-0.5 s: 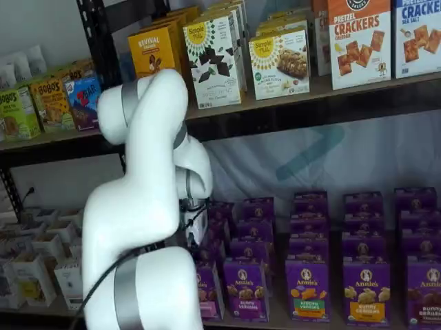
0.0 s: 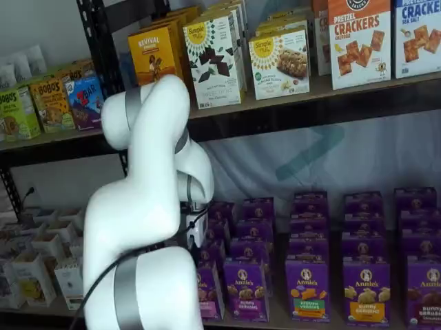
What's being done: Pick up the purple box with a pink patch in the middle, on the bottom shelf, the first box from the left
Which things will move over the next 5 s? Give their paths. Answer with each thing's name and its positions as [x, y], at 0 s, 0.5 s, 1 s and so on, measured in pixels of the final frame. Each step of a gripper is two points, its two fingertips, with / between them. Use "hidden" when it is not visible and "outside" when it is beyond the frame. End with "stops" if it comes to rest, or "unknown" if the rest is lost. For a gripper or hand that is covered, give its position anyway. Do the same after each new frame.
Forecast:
gripper: [195, 264]/[203, 245] [198, 271]/[205, 251] [200, 278]/[207, 258] [201, 284]/[208, 264] [201, 287]/[208, 266] [202, 285]/[207, 269] [202, 285]/[207, 270] [203, 283]/[206, 271] [203, 281]/[206, 273] [202, 283]/[205, 274] [199, 286]/[202, 278]

